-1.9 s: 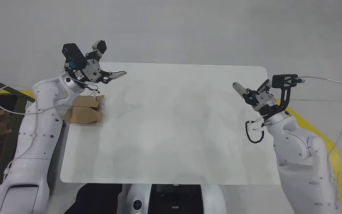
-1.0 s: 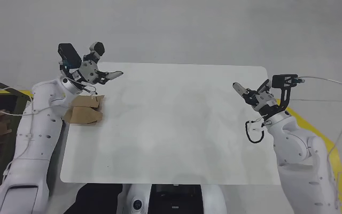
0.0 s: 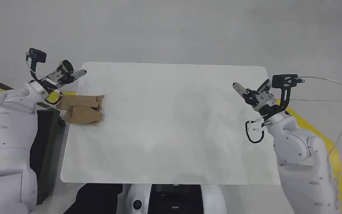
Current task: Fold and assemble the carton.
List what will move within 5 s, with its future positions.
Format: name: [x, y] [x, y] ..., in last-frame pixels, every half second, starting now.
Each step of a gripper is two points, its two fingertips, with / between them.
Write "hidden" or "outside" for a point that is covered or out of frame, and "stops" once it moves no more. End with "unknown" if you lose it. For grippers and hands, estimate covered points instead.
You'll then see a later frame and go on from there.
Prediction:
robot's left gripper: [70, 64]/[86, 72] [57, 72]/[70, 72] [57, 72]/[70, 72] [63, 80]/[74, 78] [49, 96]/[54, 84] [42, 105]/[45, 87] [51, 113]/[55, 94] [52, 114]/[56, 94] [52, 114]/[56, 94] [57, 113]/[59, 93] [67, 113]/[65, 92]

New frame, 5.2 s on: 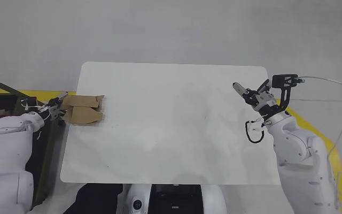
brown cardboard carton: [82, 109] [78, 101] [80, 93] [100, 89] [129, 96] [150, 108] [159, 113] [159, 113] [159, 113] [161, 112] [164, 112]
robot's left gripper: [67, 112]/[66, 91] [67, 98]/[66, 95] [60, 82]/[60, 82] [86, 71]/[86, 71] [121, 75]/[121, 74] [146, 86]/[146, 86] [151, 89]/[151, 89] [151, 89]/[151, 89] [151, 89]/[151, 89] [151, 89]/[151, 89] [155, 87]/[155, 87]
robot's right gripper: [232, 85]/[260, 81] [232, 85]/[260, 81] [232, 85]/[260, 81] [232, 85]/[260, 81] [232, 85]/[260, 81] [232, 85]/[260, 81] [232, 85]/[260, 81] [232, 85]/[260, 81] [232, 85]/[260, 81] [232, 85]/[260, 81] [224, 91]/[250, 85]

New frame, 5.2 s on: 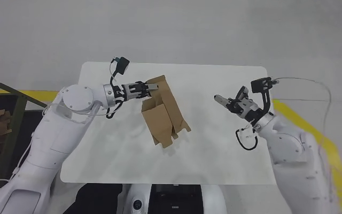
brown cardboard carton: [165, 111] [171, 115] [172, 116] [173, 121] [175, 122] [176, 122] [177, 122] [180, 117] [190, 104] [206, 90] [206, 86]
robot's left gripper: [158, 87]/[158, 87] [171, 90]/[171, 90] [172, 91]/[173, 91] [176, 96]/[176, 96] [183, 97]/[183, 96] [186, 97]/[186, 97] [189, 96]/[189, 96] [186, 92]/[188, 90] [164, 75]/[166, 63] [169, 83]/[173, 69] [169, 82]/[173, 68]
robot's right gripper: [214, 98]/[236, 90] [195, 110]/[207, 102] [196, 108]/[203, 104] [195, 115]/[193, 114] [199, 117]/[191, 115] [189, 116]/[186, 115] [187, 116]/[186, 116] [187, 115]/[186, 115] [200, 97]/[199, 97] [214, 88]/[214, 88] [214, 87]/[214, 87]

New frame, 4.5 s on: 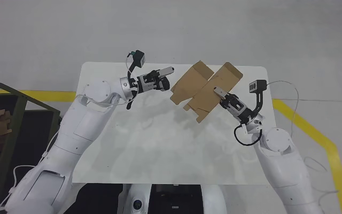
brown cardboard carton: [206, 90] [206, 86] [206, 81] [207, 81] [208, 80] [208, 79] [206, 79] [200, 77] [188, 92] [187, 105] [189, 110]
robot's left gripper: [169, 83]/[173, 69] [169, 82]/[173, 68] [176, 81]/[181, 63] [185, 76]/[190, 65] [183, 72]/[186, 64] [187, 72]/[190, 65] [188, 70]/[189, 69] [183, 67]/[183, 67] [171, 81]/[171, 81] [170, 96]/[170, 96] [172, 96]/[172, 96]
robot's right gripper: [214, 88]/[214, 88] [214, 87]/[214, 87] [215, 82]/[215, 82] [212, 83]/[212, 83] [216, 83]/[215, 83] [214, 82]/[214, 83] [213, 82]/[213, 83] [224, 78]/[218, 86] [217, 96]/[214, 101] [220, 108]/[214, 109] [220, 108]/[214, 109]

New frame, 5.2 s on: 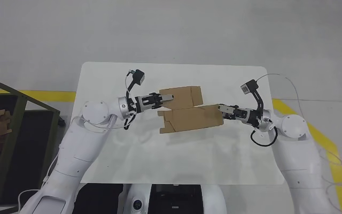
robot's left gripper: [173, 96]/[174, 96] [177, 97]/[177, 97] [178, 99]/[179, 99] [179, 100]/[179, 100] [178, 99]/[178, 99] [169, 100]/[173, 93] [167, 102]/[170, 96] [168, 99]/[171, 93] [170, 100]/[176, 95] [170, 99]/[178, 96] [172, 98]/[178, 97]
robot's right gripper: [220, 108]/[214, 109] [215, 117]/[208, 117] [209, 121]/[205, 120] [204, 122]/[203, 122] [203, 121]/[203, 121] [206, 119]/[206, 119] [204, 120]/[204, 120] [201, 122]/[201, 122] stops

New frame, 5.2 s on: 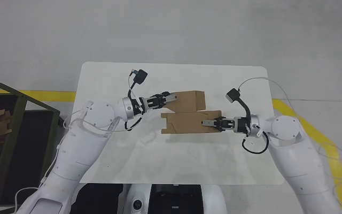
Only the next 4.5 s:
robot's left gripper: [172, 98]/[177, 97] [174, 100]/[176, 99] [175, 100]/[176, 100] [175, 101]/[176, 101] [178, 106]/[178, 106] [180, 108]/[180, 108] [179, 108]/[179, 108] [179, 108]/[179, 108] stops
robot's right gripper: [201, 122]/[201, 122] [202, 122]/[202, 122] [202, 121]/[202, 121] [222, 112]/[218, 111] [213, 115]/[202, 111] [204, 112]/[194, 111] [207, 109]/[192, 110] [197, 110]/[191, 110] [191, 110]/[190, 110] [190, 109]/[190, 109]

